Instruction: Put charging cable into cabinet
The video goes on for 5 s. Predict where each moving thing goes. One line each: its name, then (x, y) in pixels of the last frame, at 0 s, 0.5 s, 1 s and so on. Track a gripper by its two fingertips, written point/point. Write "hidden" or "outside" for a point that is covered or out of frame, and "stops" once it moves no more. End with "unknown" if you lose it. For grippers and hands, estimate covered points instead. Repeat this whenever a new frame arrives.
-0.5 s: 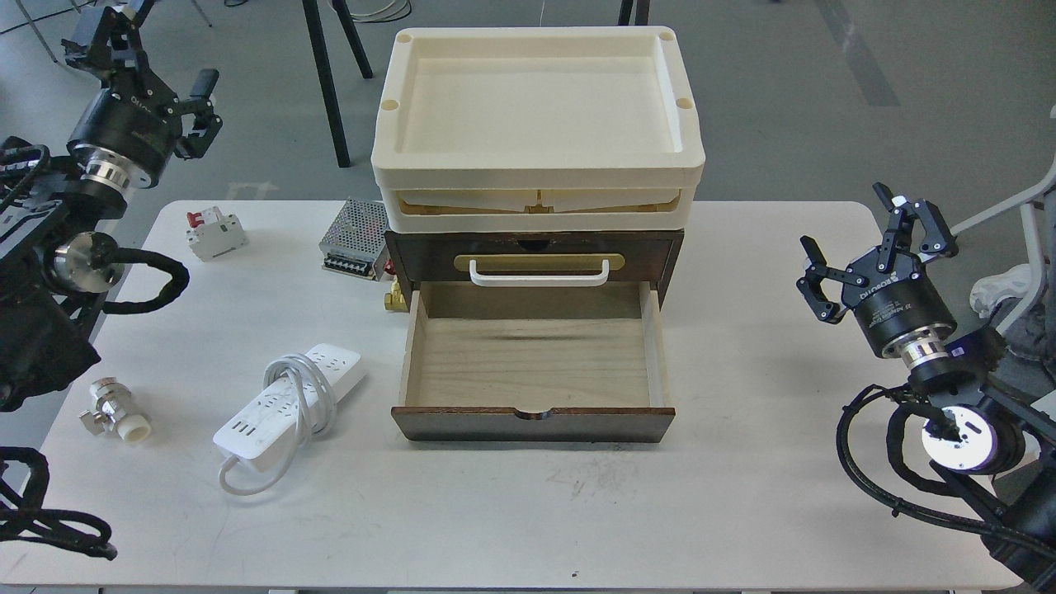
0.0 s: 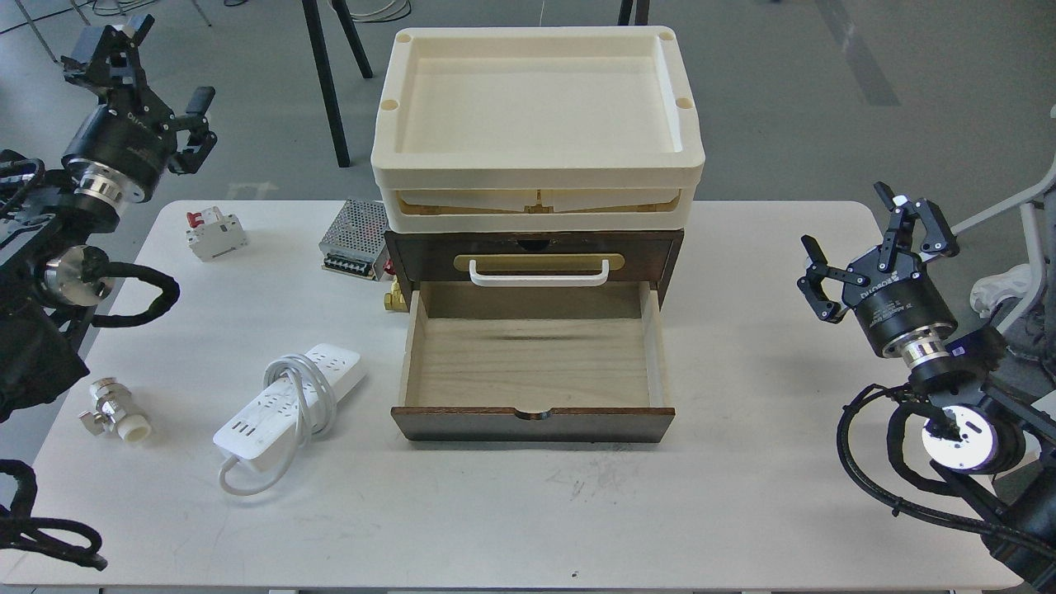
white power strip with coiled cable: (290, 409) (290, 409) (290, 409) (291, 408) (293, 407) (300, 403) (314, 371) (294, 336) (270, 291) (271, 299) (373, 322)
robot's left gripper: (158, 43)/(213, 108) (136, 65)/(138, 127) (253, 215)/(205, 228) (260, 406)/(209, 395) (302, 405)/(262, 392) (319, 399)/(308, 394) (311, 381)/(307, 379) (283, 349)/(280, 348) (246, 293)/(244, 292) (255, 307)/(253, 307) (357, 318)/(356, 317)

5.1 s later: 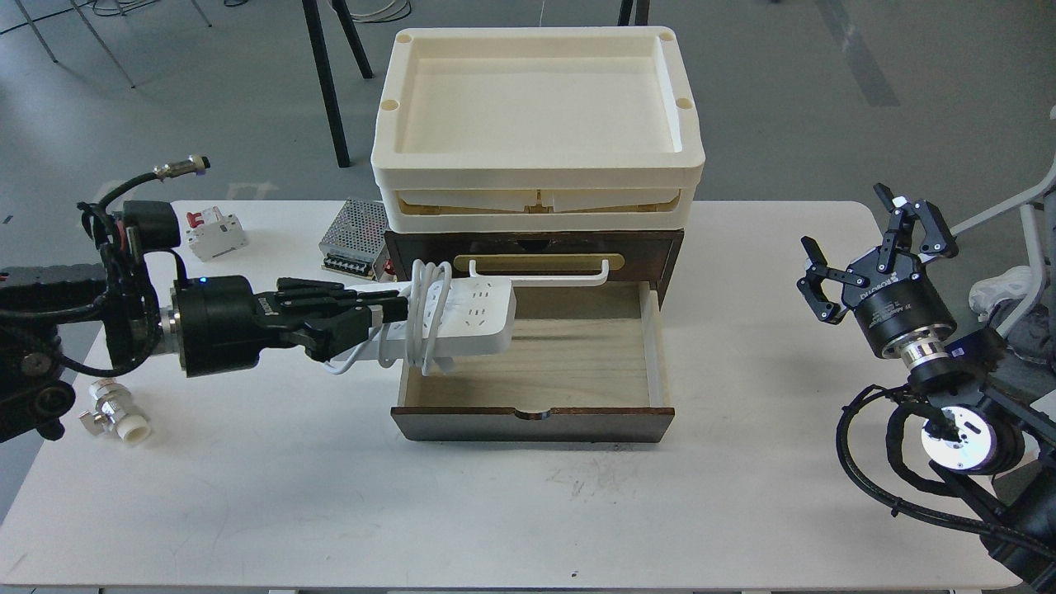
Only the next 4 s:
white power strip with coiled cable: (422, 322) (462, 340) (501, 358) (530, 371) stops
robot's left gripper: (394, 319)/(392, 318) (497, 341)/(495, 340) (526, 352)/(507, 338) (488, 297)/(454, 294) (306, 190)/(310, 247) (239, 168)/(281, 230) (172, 164)/(237, 212) (166, 195)/(229, 240) (150, 187)/(214, 233)
robot's right gripper: (877, 194)/(809, 241) (878, 193)/(810, 240) (878, 193)/(810, 240) (878, 193)/(810, 240) (878, 193)/(809, 240) (878, 193)/(810, 239) (878, 190)/(809, 236) (902, 176)/(827, 221) (915, 168)/(838, 213)

